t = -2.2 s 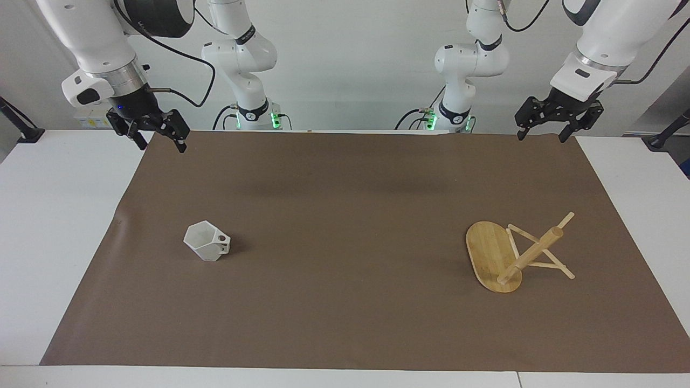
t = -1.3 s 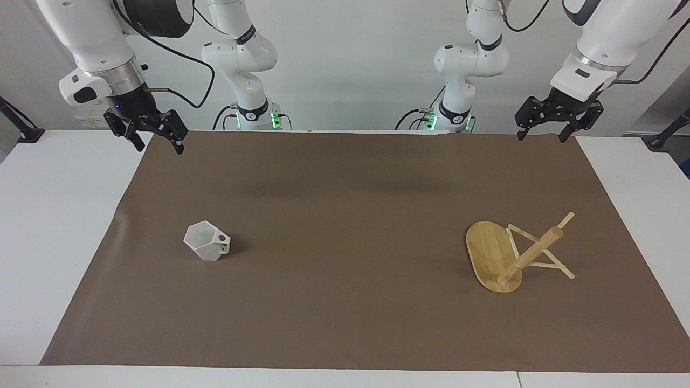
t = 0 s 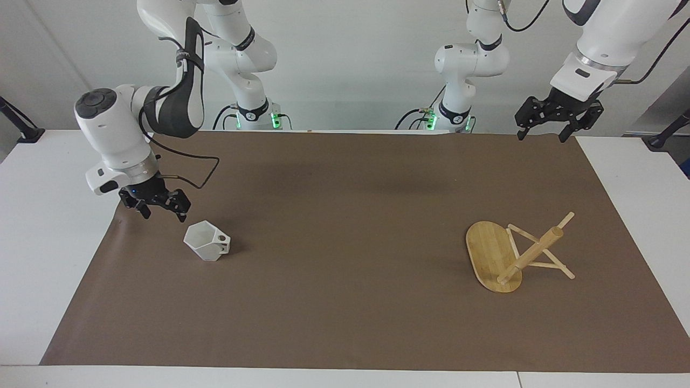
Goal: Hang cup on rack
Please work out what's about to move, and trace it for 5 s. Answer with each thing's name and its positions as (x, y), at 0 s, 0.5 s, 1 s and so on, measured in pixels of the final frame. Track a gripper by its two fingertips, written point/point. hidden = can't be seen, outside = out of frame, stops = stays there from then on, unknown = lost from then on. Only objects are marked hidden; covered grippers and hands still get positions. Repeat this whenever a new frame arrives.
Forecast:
white hexagonal cup: (207, 240) (207, 240) (207, 240) (204, 240) (201, 240) (207, 235) (233, 216) (283, 193) (343, 173) (387, 165) (413, 171)
robot's left gripper: (522, 137)/(561, 138) (522, 137)/(561, 138) (522, 137)/(561, 138) (522, 137)/(561, 138) (522, 137)/(561, 138) (522, 137)/(561, 138) (544, 137)/(582, 136) (552, 138)/(589, 135) (540, 143)/(579, 147) (514, 140)/(549, 161) (490, 135)/(512, 163)
robot's right gripper: (150, 217)/(183, 220) (162, 227)/(194, 229) (168, 231)/(197, 233) (178, 234)/(190, 235) (183, 234)/(185, 235) (190, 231)/(192, 231) (212, 211)/(213, 211) (257, 193)/(259, 192) (328, 174)/(330, 172) (372, 170)/(373, 169) (391, 173)/(392, 172)

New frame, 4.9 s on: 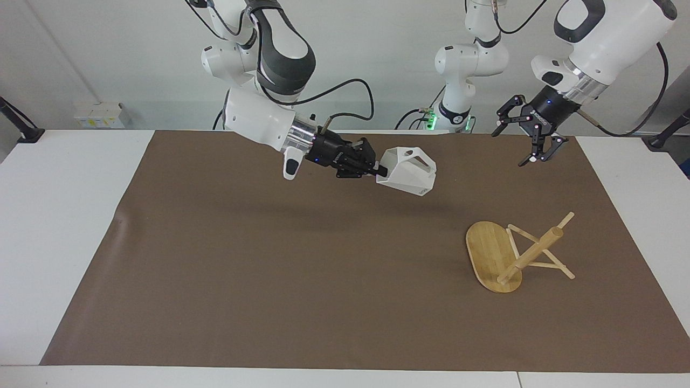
white hexagonal cup: (408, 171) (428, 168) (427, 167) (426, 169) (426, 169) (426, 169) (426, 169) (426, 169) (426, 168) (427, 169) (435, 176)
robot's left gripper: (496, 136)/(522, 163) (469, 146)/(485, 175) (438, 155)/(451, 183) (435, 161)/(448, 189) (434, 165)/(448, 193) (434, 167)/(450, 195) (432, 166)/(447, 194) (428, 165)/(443, 193) (427, 170)/(438, 191) (427, 169)/(438, 191) (432, 173)/(445, 195)
robot's right gripper: (385, 175)/(386, 173) (405, 172)/(406, 171) (404, 171)/(406, 170) (403, 173)/(405, 171) (404, 173)/(405, 172) (404, 173)/(405, 172) (404, 173)/(405, 172) (404, 173)/(405, 172) (403, 174)/(405, 173) (403, 174)/(405, 173) (392, 179)/(413, 163)

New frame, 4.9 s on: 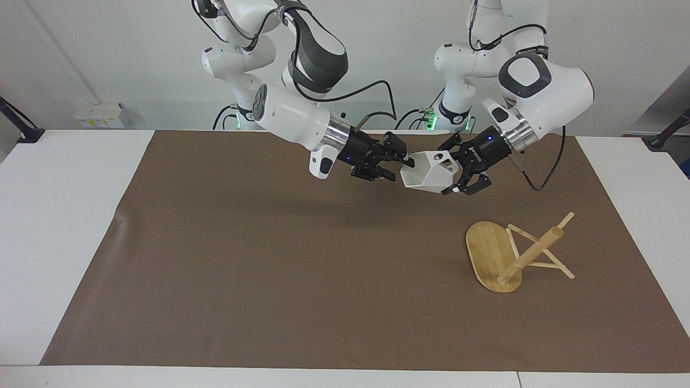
white hexagonal cup: (430, 171) (449, 190) (465, 208) (475, 217) (480, 224) (485, 230) (504, 237) (512, 241) stops
robot's left gripper: (430, 172)/(443, 193) (446, 187)/(464, 207) (458, 200)/(480, 217) (465, 207)/(488, 223) (468, 211)/(492, 224) (469, 216)/(493, 228) (483, 224)/(507, 234) (489, 227)/(510, 235) stops
robot's right gripper: (396, 177)/(412, 165) (387, 181)/(413, 162) (354, 193)/(384, 174) (277, 204)/(310, 190) (220, 186)/(254, 175) (167, 164)/(207, 161) (142, 154)/(183, 155) (137, 143)/(176, 143) (148, 141)/(186, 140) (158, 140)/(197, 138) (156, 139)/(194, 138)

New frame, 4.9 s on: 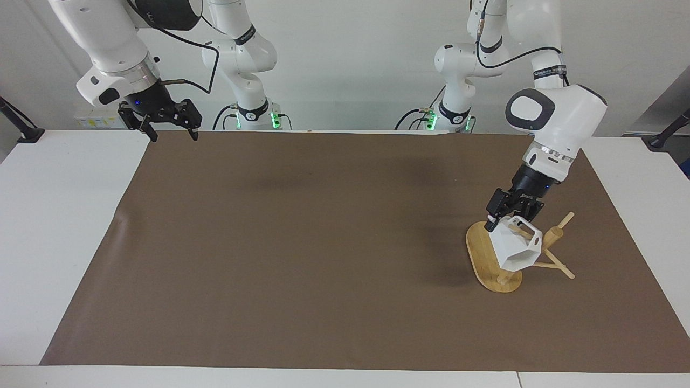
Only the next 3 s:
robot's left gripper: (490, 230)/(509, 233) (491, 223)/(519, 229) (518, 188)/(551, 192) (542, 145)/(581, 148) (548, 138)/(588, 141) stops

